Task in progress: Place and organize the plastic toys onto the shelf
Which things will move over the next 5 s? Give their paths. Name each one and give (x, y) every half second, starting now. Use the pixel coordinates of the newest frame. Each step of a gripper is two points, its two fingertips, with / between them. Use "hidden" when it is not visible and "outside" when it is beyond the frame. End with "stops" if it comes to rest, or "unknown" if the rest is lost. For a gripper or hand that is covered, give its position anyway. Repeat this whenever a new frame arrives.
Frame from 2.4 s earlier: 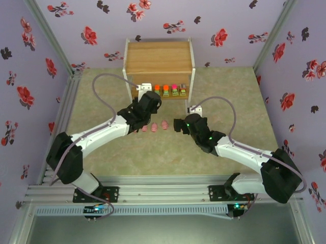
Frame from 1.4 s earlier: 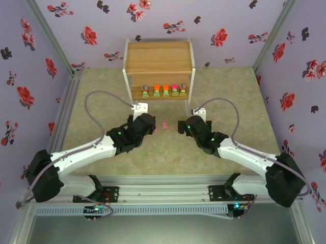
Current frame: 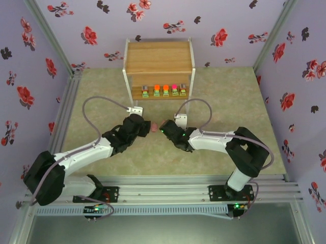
robot's right gripper: (174, 130)/(183, 130) (176, 129)/(181, 130) (179, 129)/(182, 130) (177, 126)/(180, 126) (177, 126)/(181, 127) (177, 124)/(181, 125) (179, 125)/(182, 126) (179, 125)/(181, 125) (180, 125)/(180, 125) (183, 124)/(183, 124) (186, 120)/(186, 120)

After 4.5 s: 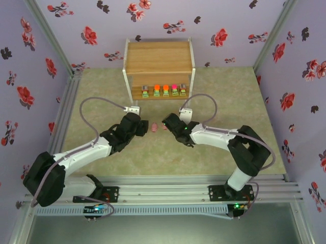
robot's right gripper: (183, 124)/(183, 124) (186, 121)/(186, 121) (187, 99)/(187, 99) (187, 73)/(187, 73) (184, 63)/(184, 63) (184, 61)/(184, 61) (182, 60)/(182, 60) (178, 64)/(178, 64) (182, 64)/(182, 64) (179, 63)/(183, 63) (179, 63)/(185, 62)

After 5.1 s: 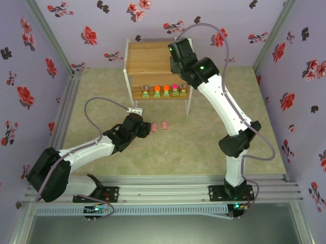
robot's right gripper: (179, 62)/(186, 61) (179, 62)/(186, 61) (174, 90)/(180, 89) (170, 112)/(176, 111) (163, 122)/(171, 121) (161, 127)/(169, 126) (163, 126)/(170, 125) (163, 123)/(169, 123) (164, 124)/(168, 124) stops

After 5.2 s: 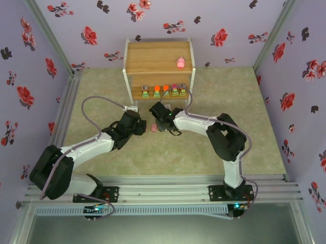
robot's right gripper: (166, 125)/(166, 125) (167, 117)/(167, 117) (168, 97)/(168, 97) (168, 76)/(169, 76) (170, 62)/(170, 62) (170, 63)/(171, 63) (171, 63)/(173, 63) (170, 63)/(173, 62) (170, 61)/(174, 61) (171, 61)/(176, 60) (165, 78)/(173, 76)

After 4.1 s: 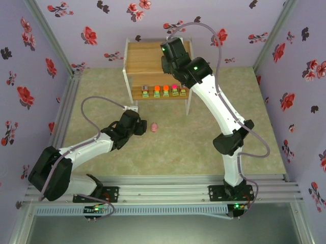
robot's left gripper: (132, 121)/(143, 122) (132, 121)/(143, 122) (132, 121)/(143, 122) (132, 122)/(143, 122) (130, 121)/(143, 122) (127, 122)/(140, 122) (124, 123)/(137, 123) stops
robot's right gripper: (171, 61)/(175, 60) (171, 63)/(177, 63) (163, 82)/(172, 80) (162, 104)/(171, 103) (158, 115)/(166, 114) (154, 123)/(163, 122) (154, 127)/(162, 125) (152, 126)/(159, 125) (154, 127)/(159, 126) stops

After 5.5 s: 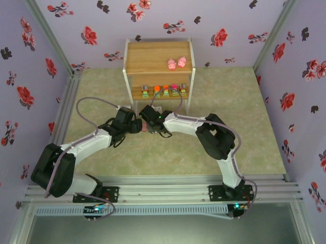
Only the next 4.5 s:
robot's left gripper: (125, 123)/(138, 122) (125, 123)/(138, 122) (125, 123)/(138, 122) (126, 123)/(139, 122) (130, 122)/(142, 122) (131, 123)/(144, 123) stops
robot's right gripper: (156, 127)/(156, 127) (159, 128)/(159, 128) (162, 125)/(162, 125) (159, 112)/(159, 112) (159, 94)/(159, 94) (158, 69)/(158, 69) (163, 63)/(163, 63) stops

